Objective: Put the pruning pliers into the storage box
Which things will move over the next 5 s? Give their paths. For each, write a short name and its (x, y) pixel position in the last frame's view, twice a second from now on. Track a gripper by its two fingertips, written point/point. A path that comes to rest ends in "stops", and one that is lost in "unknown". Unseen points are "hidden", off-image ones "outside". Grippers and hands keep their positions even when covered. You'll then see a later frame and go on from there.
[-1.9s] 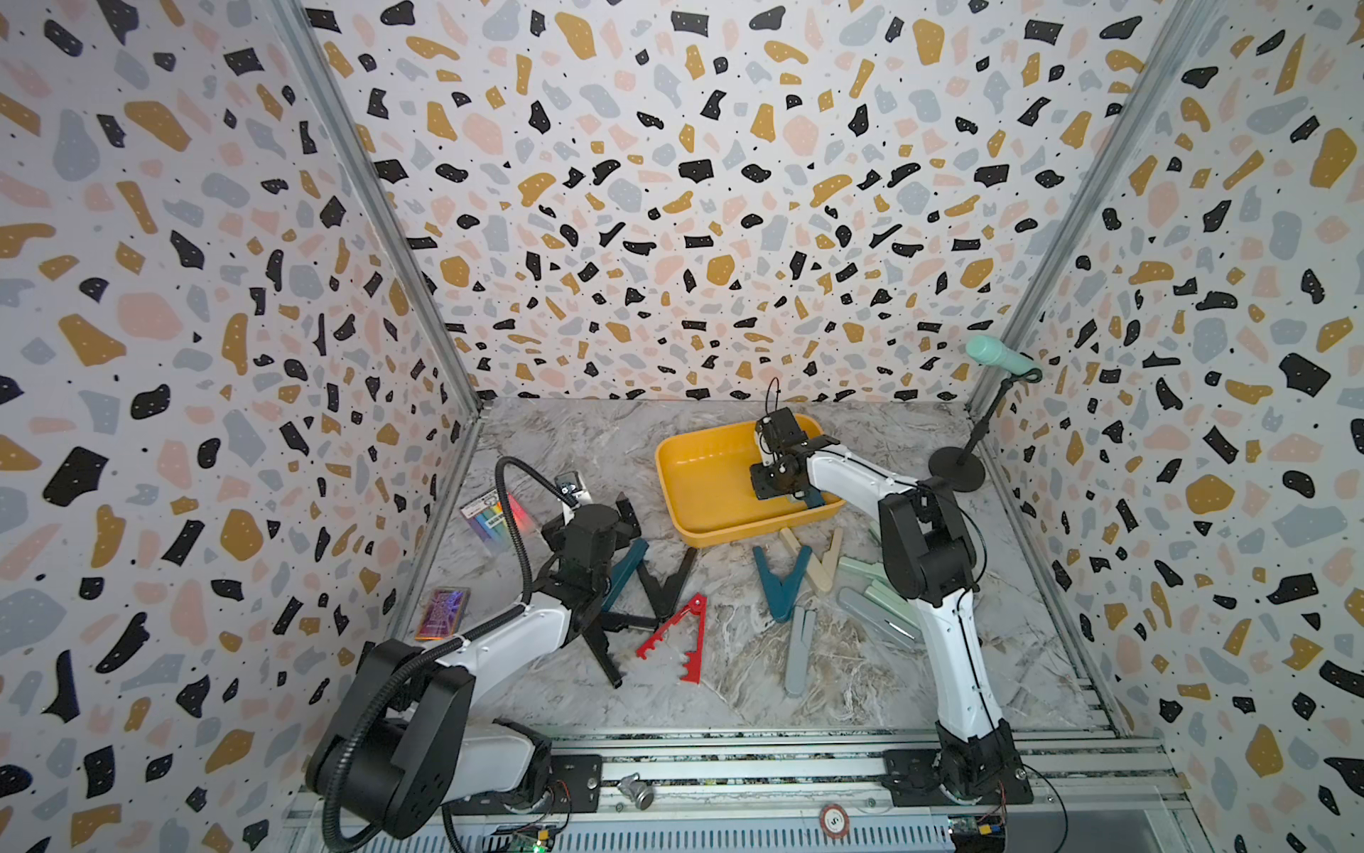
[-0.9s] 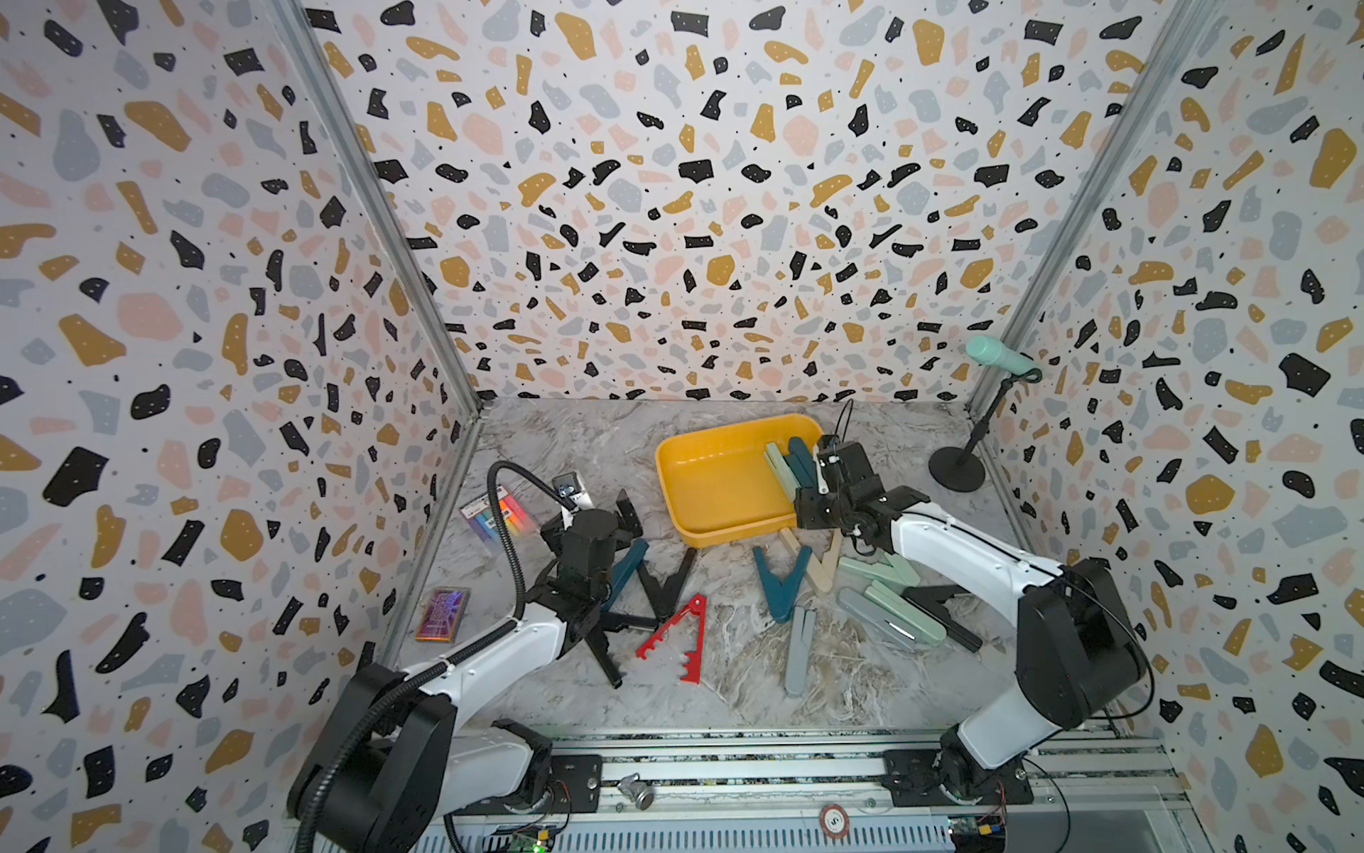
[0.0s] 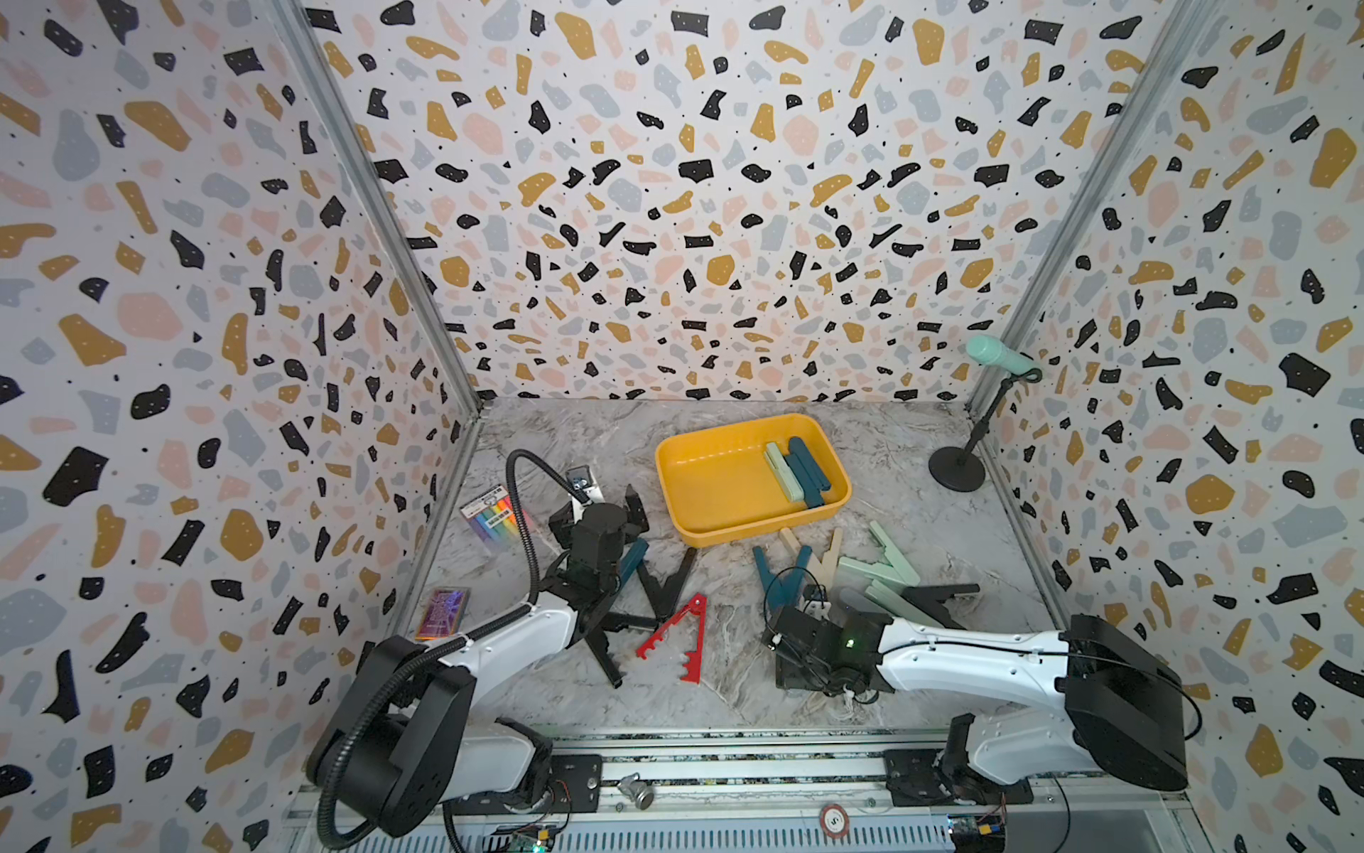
gray pruning pliers: (799, 650) (803, 655) (813, 646) (820, 584) (785, 485) (757, 471) (754, 476) (750, 478) (761, 479) stops
robot's right gripper: (782, 664)/(822, 668) (784, 645)/(821, 651) (804, 645)/(822, 648) (820, 559)/(839, 561) (767, 453)/(783, 451) (742, 463)/(755, 459) (734, 475)/(756, 468) (737, 474)/(750, 470) (750, 477)/(764, 474) stops

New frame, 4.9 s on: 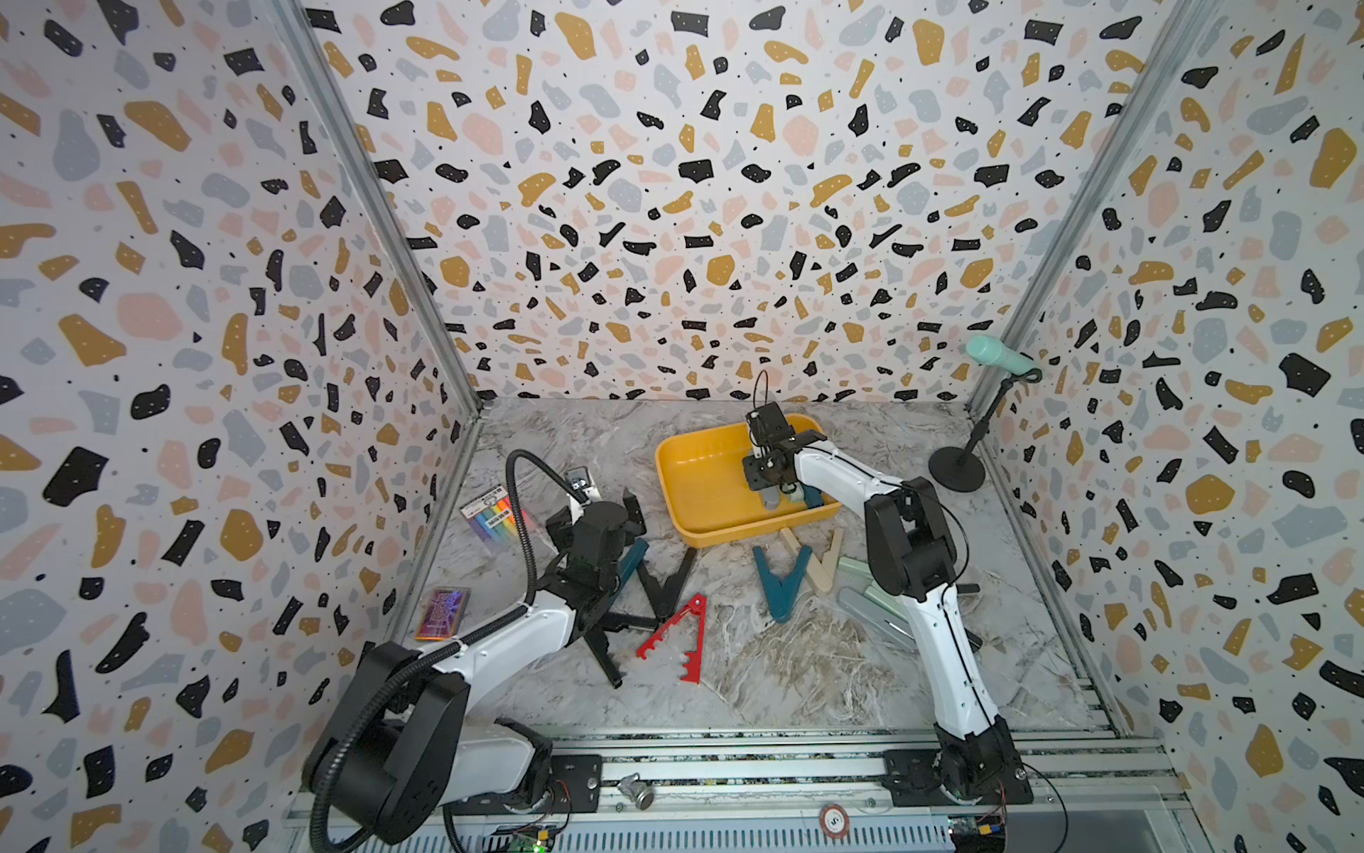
robot's right gripper: (753, 475)/(772, 470) (753, 472)/(774, 466) (755, 470)/(775, 464) (757, 456)/(789, 449) (769, 450)/(811, 448) (756, 530)/(809, 530) (754, 599)/(808, 599) (751, 587)/(803, 587) (755, 584)/(780, 580) (767, 596)/(783, 592) (759, 592)/(774, 586)

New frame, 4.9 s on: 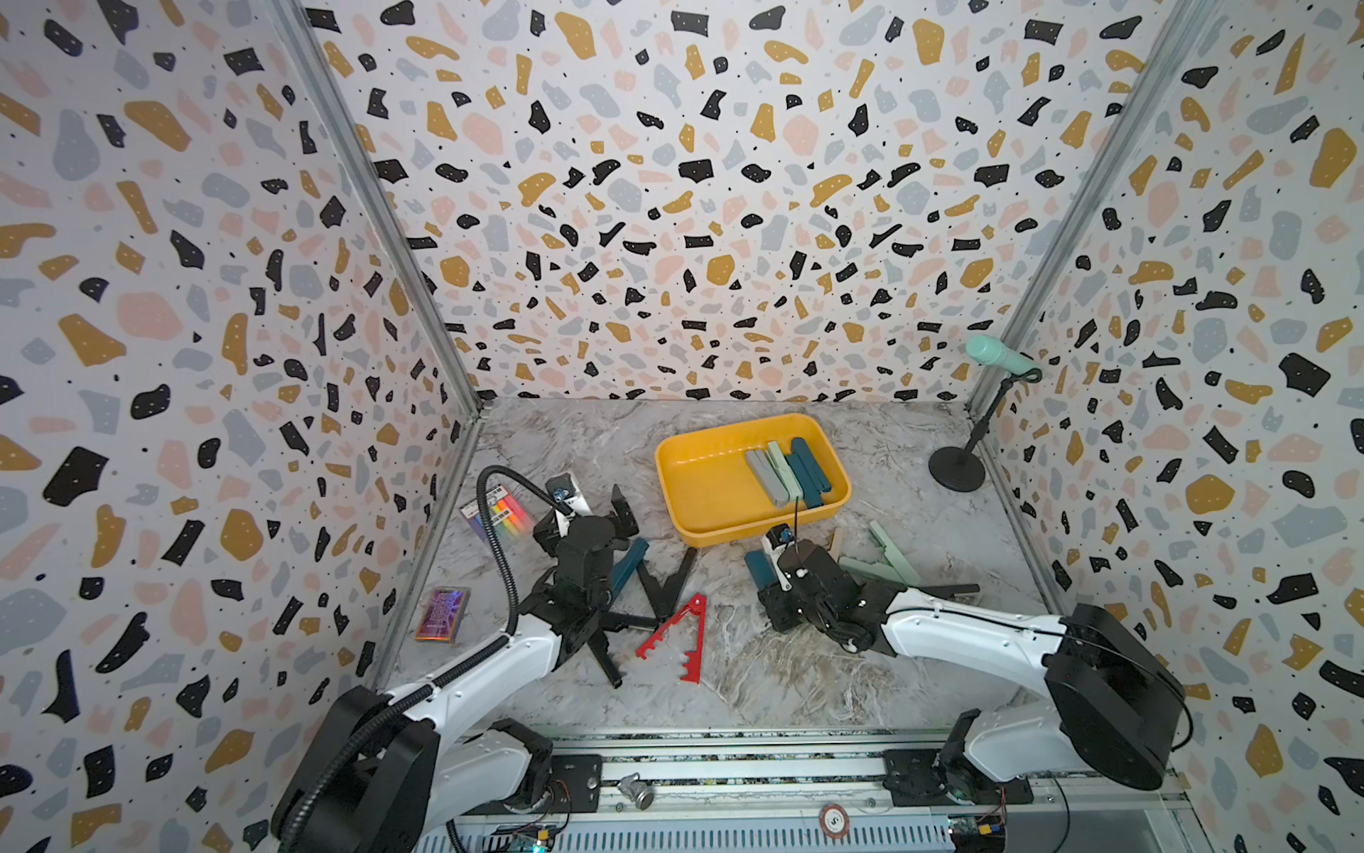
teal pruning pliers: (765, 584) (757, 504) (747, 478) (745, 486) stops
robot's right gripper: (761, 595)/(776, 589) (757, 519)/(772, 516) (734, 472)/(748, 469) (737, 489)/(751, 485) (737, 489)/(751, 486) (739, 489)/(753, 485) (736, 489)/(757, 483) (740, 487)/(753, 484) (742, 484)/(762, 479) (741, 482)/(763, 476) (766, 451)/(798, 444)

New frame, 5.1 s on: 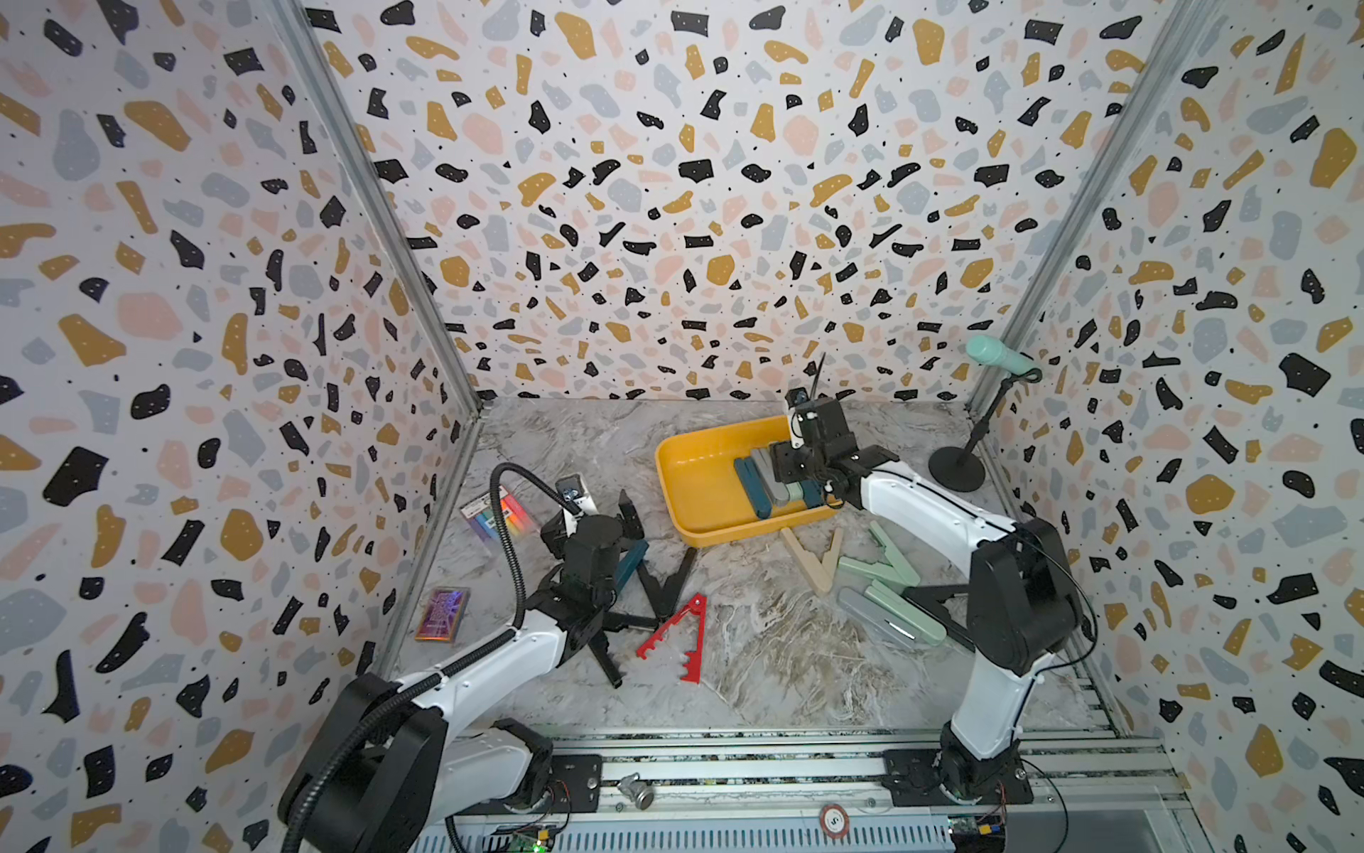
beige pruning pliers: (814, 561) (814, 561) (814, 561) (814, 561) (814, 561) (818, 563) (820, 564) (817, 516) (762, 470) (726, 480) (726, 484)
robot's left gripper: (566, 511)/(621, 495) (566, 510)/(622, 493) (564, 508)/(620, 491) (564, 507)/(620, 490) (579, 507)/(636, 498) (571, 522)/(629, 513) (555, 527)/(612, 513) (544, 532)/(599, 514) (548, 538)/(602, 520) stops
robot's right gripper: (773, 454)/(807, 447) (795, 540)/(842, 539) (787, 559)/(836, 564) (790, 569)/(838, 576) (785, 547)/(832, 554) (789, 557)/(827, 555) (802, 565)/(816, 563) (797, 529)/(812, 527) (742, 458)/(756, 457) (709, 474)/(722, 471) (721, 483)/(735, 480)

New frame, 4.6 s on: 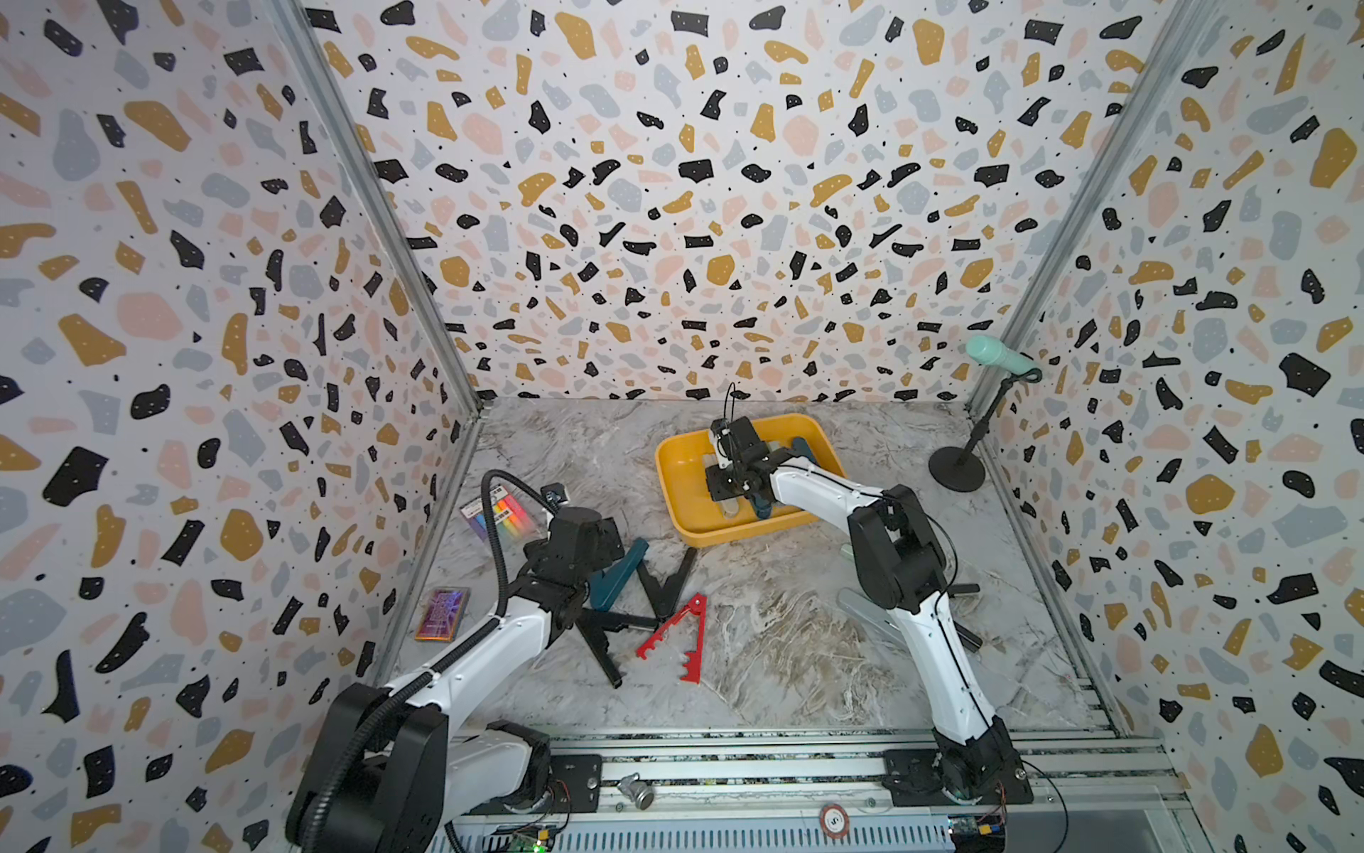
teal pruning pliers: (612, 574) (612, 574) (612, 574) (612, 574) (612, 574) (612, 574) (610, 573) (607, 572) (602, 561) (598, 554) (598, 545)
robot's left gripper: (551, 542)/(605, 525) (550, 542)/(604, 525) (550, 542)/(604, 525) (550, 540)/(604, 524) (554, 553)/(608, 539) (583, 571)/(635, 563) (585, 576)/(636, 570) (578, 579)/(624, 571) (573, 563)/(618, 553) (589, 548)/(606, 545) (594, 544)/(608, 542)
robot's right gripper: (710, 483)/(724, 480) (724, 482)/(738, 479) (722, 484)/(742, 479) (721, 483)/(745, 477) (721, 475)/(746, 469) (729, 477)/(755, 471) (735, 475)/(762, 469) (735, 476)/(763, 469) (740, 468)/(769, 462) (748, 478)/(777, 471) (777, 478)/(809, 472)

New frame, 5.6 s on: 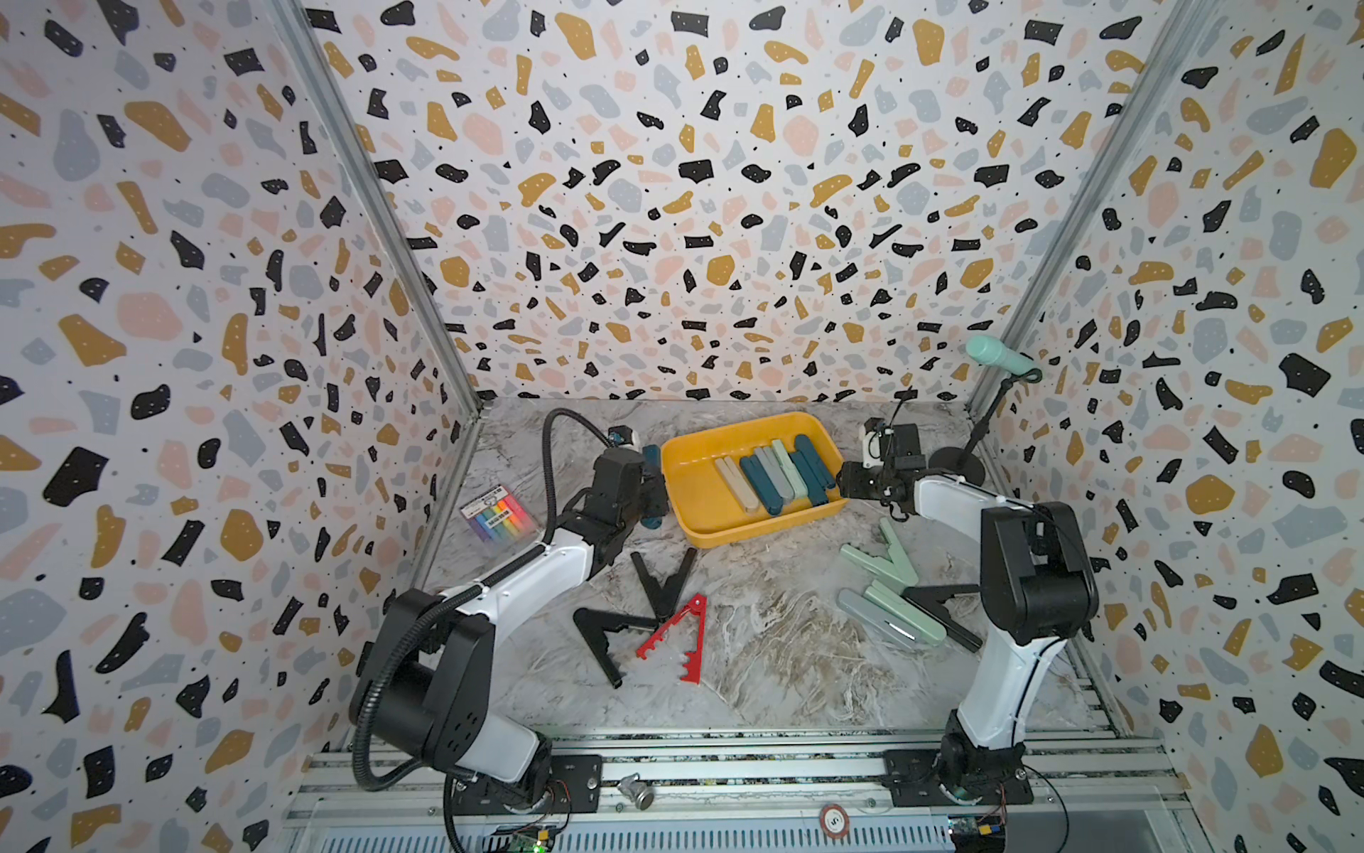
teal pruning pliers: (652, 486) (682, 488) (692, 494) (694, 495) (698, 496) stops
robot's left gripper: (645, 482)/(659, 479) (684, 478)/(697, 477) (692, 486)/(705, 485) (692, 493)/(705, 492) (698, 493)/(711, 492) (700, 493)/(717, 491) (693, 477)/(719, 474) (655, 476)/(706, 472) (609, 533)/(664, 528) (641, 580)/(694, 579) (643, 585)/(695, 584)
robot's right gripper: (836, 478)/(861, 479) (829, 483)/(839, 483) (814, 502)/(826, 505) (811, 503)/(824, 505) (811, 502)/(824, 505) (810, 501)/(825, 504) (817, 492)/(834, 495) (826, 486)/(845, 490) (827, 490)/(849, 495) stops

